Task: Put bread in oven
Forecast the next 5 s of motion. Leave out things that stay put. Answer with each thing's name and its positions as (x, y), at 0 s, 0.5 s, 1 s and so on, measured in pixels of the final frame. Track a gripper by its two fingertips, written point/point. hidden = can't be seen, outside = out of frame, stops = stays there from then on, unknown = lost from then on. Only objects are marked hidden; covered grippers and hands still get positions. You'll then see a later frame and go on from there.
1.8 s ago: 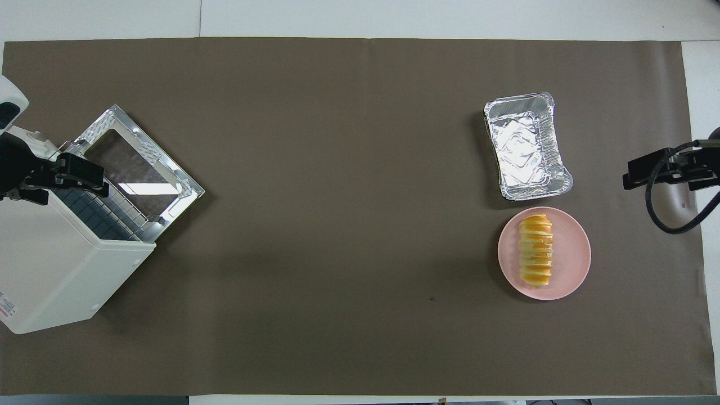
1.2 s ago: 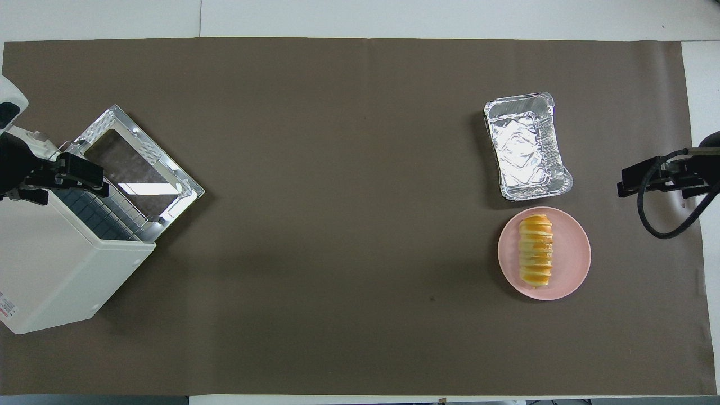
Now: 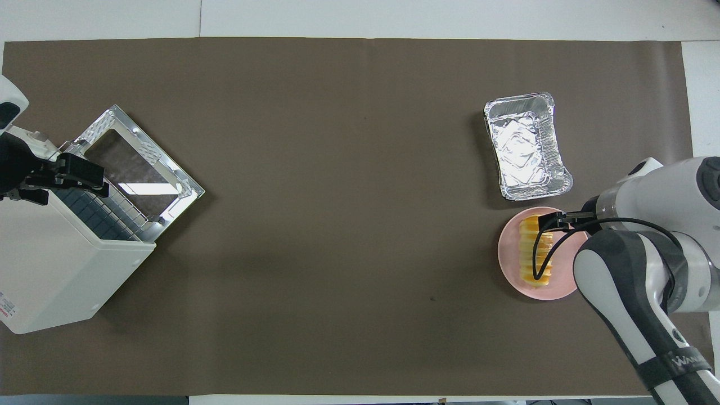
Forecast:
yellow ridged bread: (536, 250) (535, 250) (530, 250) (522, 252) (533, 241) (562, 192) (557, 151) (530, 146) (526, 152) (518, 156) (516, 156)
robot's right gripper: (587, 229)/(543, 229) (573, 234)/(531, 228) (556, 248)/(516, 243) (529, 253)/(511, 251) (530, 252)/(524, 251) (568, 193)/(563, 193) (556, 145)/(552, 145) (526, 148)/(522, 149) (528, 155)/(522, 156) (553, 140)/(520, 146) (582, 130)/(543, 139)

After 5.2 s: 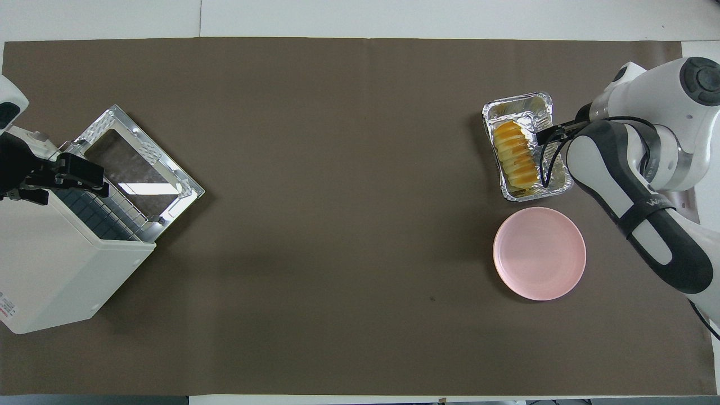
yellow ridged bread: (516, 156) (517, 156) (520, 156) (497, 133) (411, 139) (340, 161) (326, 163) stops
aluminium foil tray: (525, 147) (527, 147) (531, 147) (507, 124) (417, 129) (344, 153) (330, 155) stops
robot's left gripper: (102, 190)/(44, 198) (102, 190)/(44, 198) (102, 190)/(44, 198) (102, 190)/(44, 198) (101, 190)/(44, 198) (102, 190)/(44, 198) (102, 190)/(44, 198) (101, 189)/(44, 197) (129, 187)/(70, 193) (222, 151)/(164, 160) (362, 131)/(315, 141)
robot's right gripper: (577, 134)/(540, 142) (568, 143)/(548, 147) (553, 148)/(553, 149) (539, 123)/(538, 124) (458, 123)/(457, 123) (375, 155)/(374, 155) (360, 158)/(359, 158) (384, 152)/(361, 156) (481, 105)/(434, 112) (628, 110)/(570, 112) (690, 148)/(628, 145)

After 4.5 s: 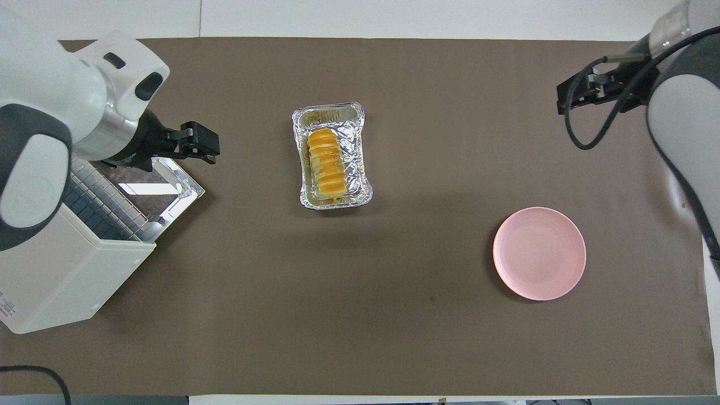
yellow ridged bread: (327, 163) (327, 163) (327, 163) (327, 163) (327, 163) (327, 164) (328, 163) (308, 158) (230, 149) (157, 154) (122, 163)
aluminium foil tray: (332, 156) (332, 156) (332, 156) (332, 156) (332, 156) (332, 156) (332, 155) (311, 149) (229, 141) (153, 146) (117, 155)
robot's left gripper: (218, 153)/(159, 161) (360, 130)/(313, 140) (393, 146)/(352, 155) (387, 150)/(351, 158) (384, 154)/(356, 161) (382, 162)/(359, 167) (370, 166)/(369, 167) (353, 157)/(352, 157) (270, 126)/(269, 126) (188, 131)/(188, 132) (149, 135)/(149, 136)
robot's right gripper: (623, 109)/(566, 111) (691, 147)/(629, 145) (673, 157)/(614, 155) (670, 178)/(611, 176) (699, 165)/(640, 159) (699, 163)/(639, 157) (718, 165)/(658, 156) (708, 163)/(648, 156) (698, 164)/(638, 159) (697, 166)/(637, 160) (685, 164)/(625, 160)

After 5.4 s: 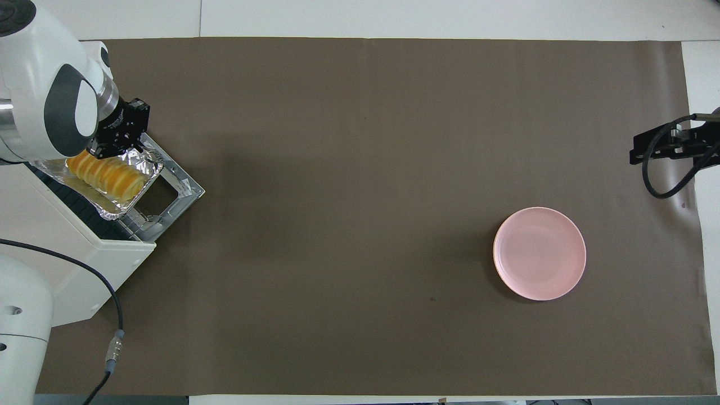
yellow ridged bread: (105, 174) (95, 183) (86, 192) (80, 199) (77, 204) stops
aluminium foil tray: (101, 166) (91, 176) (82, 184) (75, 191) (73, 195) stops
robot's left gripper: (138, 148)/(138, 148) (122, 160)/(122, 160) (118, 167)/(117, 167) (111, 175)/(110, 176) (106, 187)/(105, 188) (109, 188)/(108, 189) (114, 185)/(104, 192) (126, 170)/(86, 197) (108, 147)/(65, 175) (97, 134)/(45, 157) (55, 169)/outside

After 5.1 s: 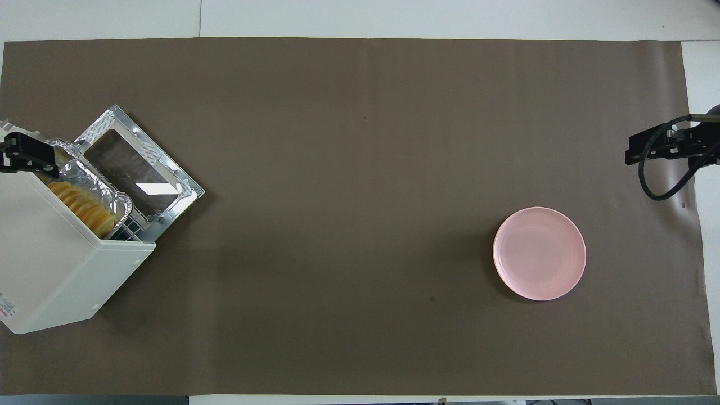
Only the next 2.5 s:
robot's left gripper: (46, 174)/outside (23, 197)/outside (45, 191)/outside (67, 184)/(3, 186) (74, 180)/(11, 180) (67, 173)/(4, 174)

